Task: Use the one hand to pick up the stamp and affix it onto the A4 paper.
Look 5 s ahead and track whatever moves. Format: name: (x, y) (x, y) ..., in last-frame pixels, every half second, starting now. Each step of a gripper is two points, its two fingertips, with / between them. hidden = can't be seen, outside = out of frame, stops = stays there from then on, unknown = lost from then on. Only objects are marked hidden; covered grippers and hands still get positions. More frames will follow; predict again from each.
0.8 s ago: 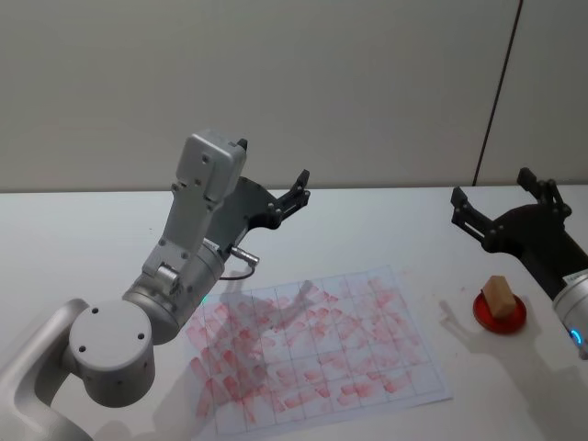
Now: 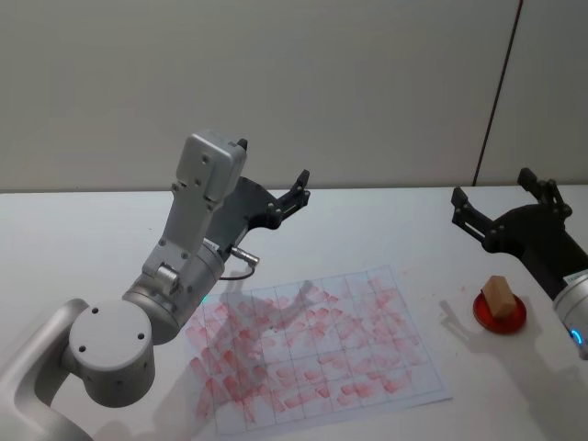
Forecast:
wooden stamp: (499, 297) (499, 297) (499, 297) (499, 297) (499, 297) (497, 295) (497, 297) (499, 305) (500, 303) (489, 280) (456, 266)
robot's right gripper: (457, 197)/(519, 178) (489, 213)/(552, 200) (502, 254)/(563, 249) (480, 281)/(538, 279) (485, 296)/(523, 295) (494, 301)/(507, 300) (492, 301)/(505, 300) (494, 315)/(508, 314) (497, 320)/(510, 319) (497, 303)/(510, 302) (456, 268)/(470, 265)

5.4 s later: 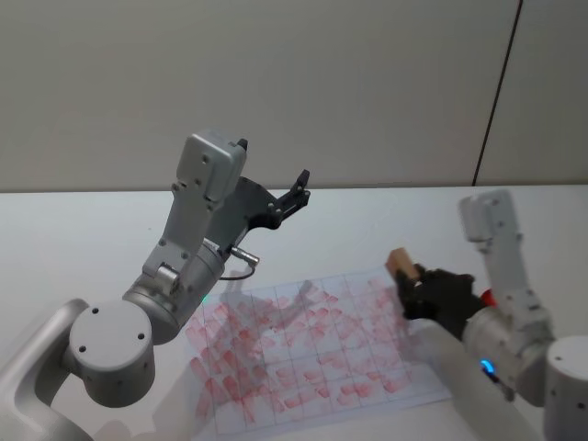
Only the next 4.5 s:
wooden stamp: (402, 266) (356, 280) (336, 284) (330, 287) (333, 285) (375, 257) (418, 230) (449, 244) (477, 269) (505, 294)
robot's right gripper: (400, 278)/(412, 274) (355, 290)/(366, 285) (334, 294)/(345, 288) (327, 305)/(337, 298) (321, 302)/(331, 296) (344, 244)/(356, 240) (409, 230)/(421, 227) (467, 264)/(479, 262) (494, 289)/(507, 286) (491, 302)/(516, 298)

